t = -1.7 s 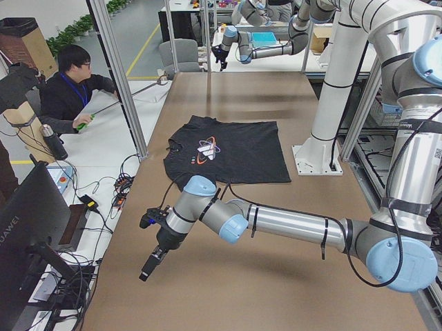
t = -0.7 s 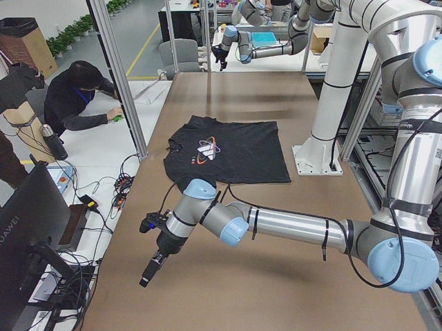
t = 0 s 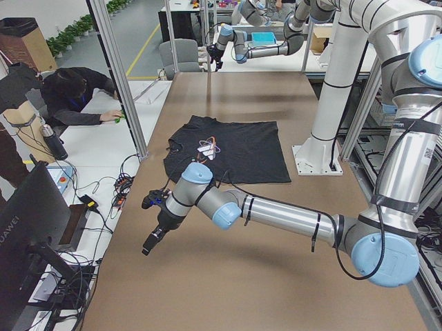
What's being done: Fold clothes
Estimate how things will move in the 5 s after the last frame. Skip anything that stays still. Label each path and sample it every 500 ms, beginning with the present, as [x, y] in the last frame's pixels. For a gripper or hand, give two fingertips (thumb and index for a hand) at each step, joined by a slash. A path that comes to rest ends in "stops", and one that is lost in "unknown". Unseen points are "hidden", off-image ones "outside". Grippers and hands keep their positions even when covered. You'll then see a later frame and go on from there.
left gripper: [143, 253]/[146, 254] [144, 230]/[147, 232] [145, 209]/[148, 210] [147, 200]/[150, 202] [149, 192]/[152, 193] [150, 185]/[154, 186] [150, 185]/[154, 186] [150, 185]/[153, 186] [150, 185]/[153, 186] stops
right gripper: [215, 71]/[218, 71] [207, 81]/[209, 81] [199, 91]/[201, 91] [198, 99]/[200, 99] [198, 107]/[200, 107] [198, 114]/[200, 114] [198, 116]/[200, 116] [198, 118]/[200, 118] [197, 116]/[199, 116] [195, 114]/[197, 114] [194, 113]/[196, 113]
human hand on the left: [120, 112]/[124, 116] [116, 116]/[120, 119] [112, 119]/[116, 123] [110, 120]/[114, 124] [109, 121]/[113, 125] stops
human hand on the right: [116, 94]/[119, 99] [103, 97]/[105, 103] [91, 100]/[93, 106] [91, 102]/[93, 107] stops

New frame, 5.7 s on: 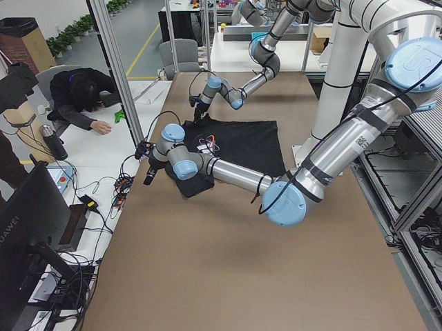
left gripper: [144, 183]/[148, 185] [145, 183]/[148, 185] [145, 183]/[149, 184] [147, 180]/[151, 181] [152, 175]/[155, 177] [159, 175]/[163, 176] [170, 179]/[173, 181] [181, 184]/[184, 185] [186, 188]/[189, 189] [186, 192]/[190, 194] [187, 196]/[190, 198]
right gripper: [195, 123]/[197, 123] [195, 126]/[197, 126] [195, 128]/[197, 128] [193, 122]/[195, 122] [192, 107]/[194, 107] [192, 98]/[194, 98] stops

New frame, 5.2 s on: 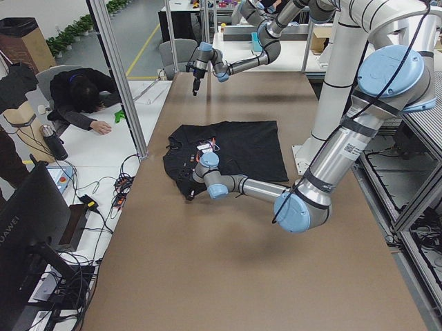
left gripper: [187, 199]/[191, 200] [187, 191]/[190, 192] [191, 172]/[194, 173] [196, 151]/[199, 152] [194, 144]/[197, 145] [195, 146]/[198, 147] [205, 150]/[208, 150] [217, 153]/[220, 154] [234, 157]/[238, 157] [252, 160]/[256, 161] [254, 161]/[258, 162]
right gripper: [193, 95]/[195, 95] [193, 95]/[195, 95] [194, 95]/[196, 95] [195, 96]/[197, 96] [195, 96]/[197, 96] [199, 95]/[201, 95] [209, 93]/[211, 93] [220, 92]/[223, 92] [236, 97]/[238, 97] [252, 101]/[254, 101] [258, 111]/[260, 111]
human hand on the left: [107, 123]/[111, 127] [107, 123]/[111, 127] [107, 123]/[111, 127] [107, 123]/[112, 127] [108, 123]/[112, 127] [108, 122]/[112, 126] [107, 121]/[111, 125] [98, 119]/[101, 124] [72, 116]/[72, 121] [46, 112]/[43, 118] [45, 112]/[41, 117]
human hand on the right: [95, 106]/[96, 110] [96, 106]/[97, 110] [98, 106]/[98, 111] [99, 107]/[100, 111] [100, 107]/[101, 111] [99, 107]/[99, 111] [97, 106]/[93, 111] [93, 104]/[89, 110] [87, 103]/[86, 108] [81, 102]/[82, 107] [86, 99]/[86, 104]

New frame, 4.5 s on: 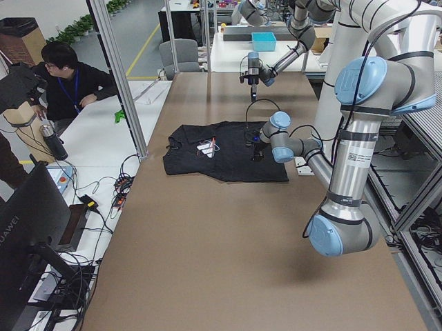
left gripper: [253, 161]/[257, 161] [254, 161]/[258, 162] [254, 162]/[259, 163] [255, 163]/[259, 164] [255, 164]/[259, 165] [255, 164]/[259, 165] [259, 164]/[263, 165] [270, 163]/[274, 164] [281, 167]/[285, 168] [283, 175]/[287, 176] [284, 180]/[288, 181]
right gripper: [253, 101]/[255, 101] [258, 112]/[260, 112] [262, 116]/[264, 116] [267, 118]/[269, 118] [270, 120]/[272, 120] [272, 121]/[274, 121] [272, 119]/[274, 119] [270, 117]/[272, 117] stops

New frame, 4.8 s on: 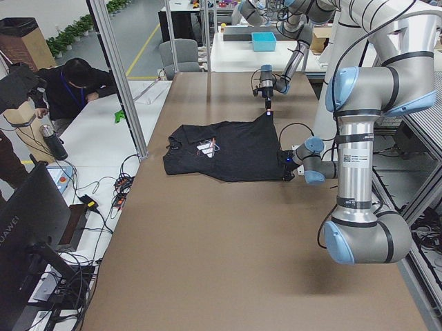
black printed T-shirt: [227, 150] [227, 150] [227, 150] [227, 150] [227, 150] [227, 149] [227, 148] [229, 145] [234, 143] stops
left gripper: [284, 179]/[288, 181] [284, 180]/[288, 181] [285, 180]/[289, 182] [285, 181]/[290, 182] [287, 180]/[291, 181] [287, 176]/[290, 177] [285, 169]/[289, 171] [286, 156]/[289, 158] [289, 145]/[292, 147] [282, 147]/[286, 149] [276, 150]/[280, 151]
right gripper: [268, 114]/[269, 114] [268, 114]/[269, 114] [267, 114]/[269, 114] [267, 114]/[269, 114] [267, 114]/[269, 114] [267, 114]/[269, 114] [267, 114]/[269, 114] [271, 107]/[273, 107] [273, 99]/[275, 99] [263, 95]/[265, 95] [253, 91]/[255, 91]

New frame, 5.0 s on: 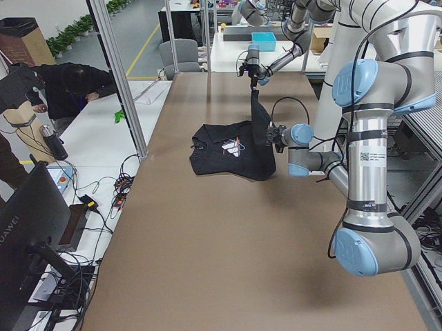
black printed T-shirt: [235, 145] [230, 144] [225, 144] [222, 144] [220, 144] [219, 144] [219, 144] [219, 145] [219, 147] stops
left gripper: [276, 150]/[280, 151] [259, 152]/[262, 153] [242, 153]/[245, 155] [223, 157]/[227, 158] [208, 160]/[212, 162] [206, 162]/[209, 163] [203, 164]/[207, 165] [201, 165]/[205, 166] [199, 165]/[203, 166] stops
right gripper: [253, 91]/[255, 91] [237, 94]/[239, 94] [222, 96]/[224, 96] [214, 98]/[216, 98] [207, 100]/[209, 100] [204, 102]/[206, 102] [200, 105]/[203, 105] [200, 107]/[202, 107] [206, 109]/[209, 109] [213, 110]/[215, 110] [216, 111]/[219, 111]

